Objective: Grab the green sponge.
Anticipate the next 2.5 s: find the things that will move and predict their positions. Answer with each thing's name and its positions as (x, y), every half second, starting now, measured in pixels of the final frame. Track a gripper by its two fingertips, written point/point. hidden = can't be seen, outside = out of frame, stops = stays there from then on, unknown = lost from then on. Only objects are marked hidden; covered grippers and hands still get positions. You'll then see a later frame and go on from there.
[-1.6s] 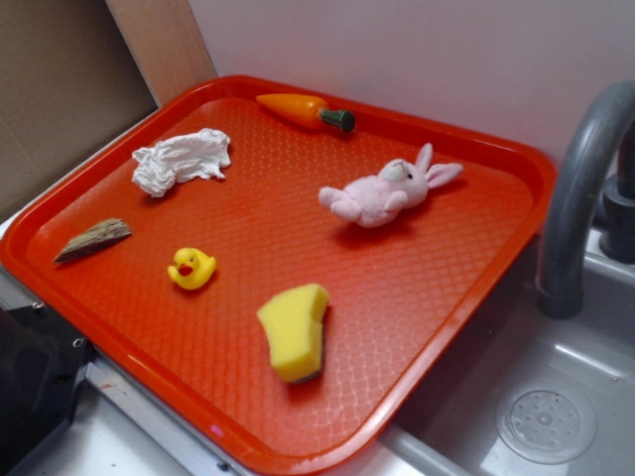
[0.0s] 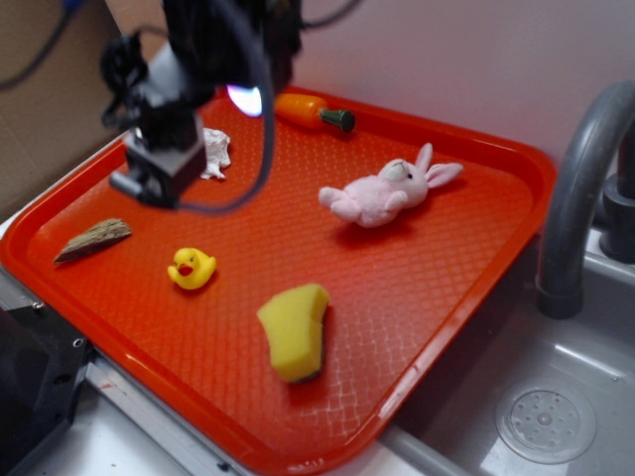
yellow sponge with dark green pad: (295, 332) (295, 332) (295, 332) (281, 290) (259, 220) (241, 165)
black robot gripper: (167, 190)/(248, 111) (201, 257)/(288, 201) (234, 324)/(327, 290) (243, 315)/(322, 281) (234, 255)/(286, 207) (226, 206)/(258, 147)

